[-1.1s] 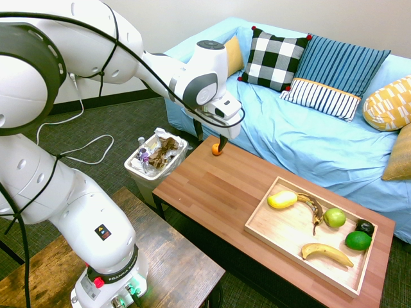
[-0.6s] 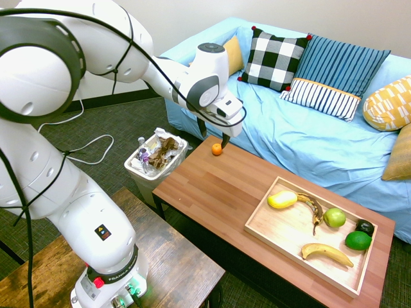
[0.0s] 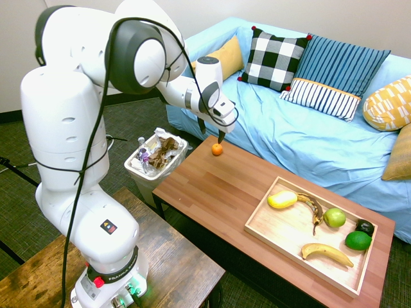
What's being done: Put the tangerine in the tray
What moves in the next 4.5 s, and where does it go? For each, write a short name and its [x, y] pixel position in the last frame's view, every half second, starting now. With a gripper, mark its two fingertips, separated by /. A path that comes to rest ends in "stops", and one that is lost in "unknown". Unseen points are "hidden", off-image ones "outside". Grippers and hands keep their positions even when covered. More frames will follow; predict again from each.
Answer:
orange tangerine: [217, 150] [217, 150] [217, 150] [217, 150] [224, 144] [235, 135] [267, 164] [294, 200] [286, 218] [283, 223]
gripper: [220, 141]/[205, 132] [223, 147]/[210, 139] [224, 150]/[212, 143] [222, 154]/[210, 146] [221, 151]/[214, 146] [233, 135]/[228, 131] [277, 158]/[272, 152] [295, 204]/[291, 197] [284, 223]/[281, 216] [284, 226]/[281, 219]

